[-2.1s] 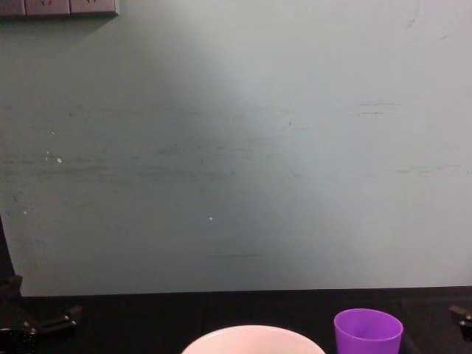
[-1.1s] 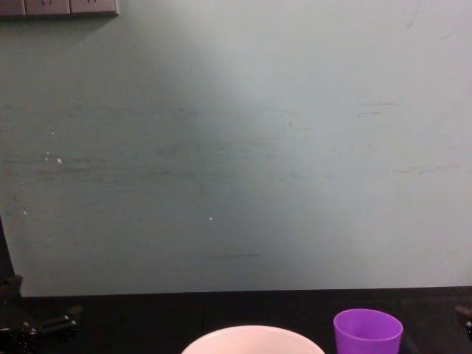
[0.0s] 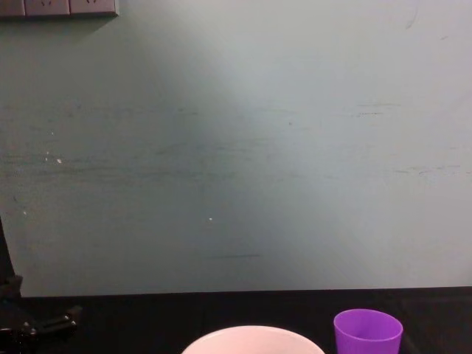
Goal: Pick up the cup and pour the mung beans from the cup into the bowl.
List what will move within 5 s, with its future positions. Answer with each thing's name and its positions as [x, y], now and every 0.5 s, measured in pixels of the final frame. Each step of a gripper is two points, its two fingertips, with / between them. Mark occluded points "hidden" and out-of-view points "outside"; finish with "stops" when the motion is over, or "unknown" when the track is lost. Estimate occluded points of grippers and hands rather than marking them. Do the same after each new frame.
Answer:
right gripper: outside [458, 337]/[419, 353] [433, 333]/[393, 353] [412, 333]/[369, 353] [392, 327]/[351, 353] [385, 323]/[344, 350] [375, 327]/[334, 353] [370, 325]/[331, 353] [370, 323]/[331, 353] [374, 320]/[333, 352] [378, 317]/[336, 351]

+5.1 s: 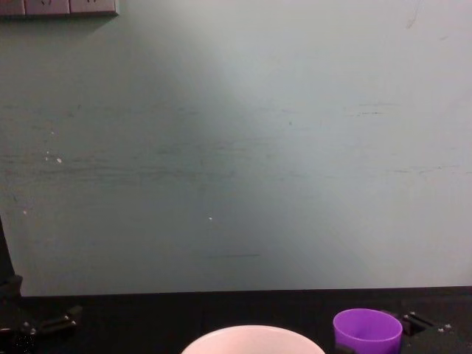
purple plastic cup: [367, 348] [366, 347] [367, 347] [369, 295] [370, 243] [372, 191] stops
right gripper: [379, 316]/[336, 350] [374, 318]/[339, 348] [372, 317]/[341, 346] [376, 263]/[342, 287] [380, 209]/[344, 228] [383, 156]/[346, 170] stops

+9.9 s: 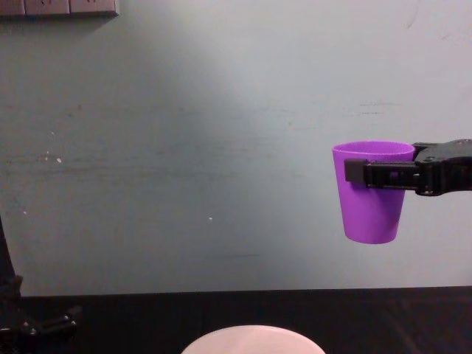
purple plastic cup: [372, 190] [372, 190] [352, 217] [335, 230] [322, 237] [320, 266] [319, 277] [313, 295] [312, 301] [314, 289] [314, 276]
mung beans: hidden hidden hidden hidden [333, 245] hidden [325, 292] [314, 310] [304, 324] [303, 323] hidden
right gripper: [383, 156]/[346, 170] [383, 156]/[346, 170] [359, 179]/[323, 204] [334, 189]/[305, 239] [310, 199]/[300, 263] [300, 237]/[303, 296] [294, 249]/[307, 313] [282, 268]/[305, 335] [277, 278]/[307, 342] [278, 274]/[312, 329] [275, 270]/[314, 317]

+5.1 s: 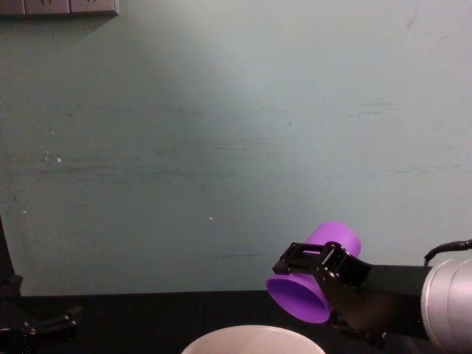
purple plastic cup: [314, 273] [323, 265] [339, 250] [370, 228] [379, 294] [380, 319] [378, 329] [377, 339] [383, 350] stops
right gripper: [274, 269]/[314, 315] [291, 245]/[318, 301] [327, 212]/[321, 277] [368, 183]/[348, 237] [377, 244]/[358, 296] [377, 269]/[358, 321] [379, 283]/[357, 332] [381, 297]/[357, 342] [390, 318]/[364, 351] [388, 320]/[361, 352] [386, 322]/[358, 353]

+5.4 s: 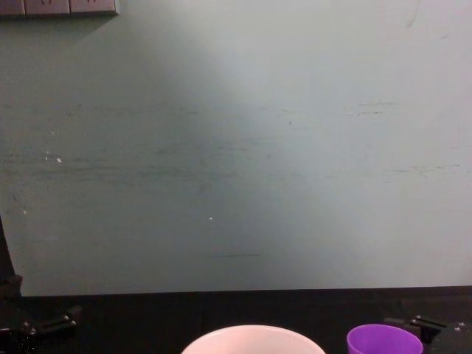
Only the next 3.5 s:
right gripper: [385, 323]/[355, 353] [421, 286]/[393, 313] [457, 248]/[430, 272] [471, 238]/[452, 260] [471, 243]/[459, 263] stops

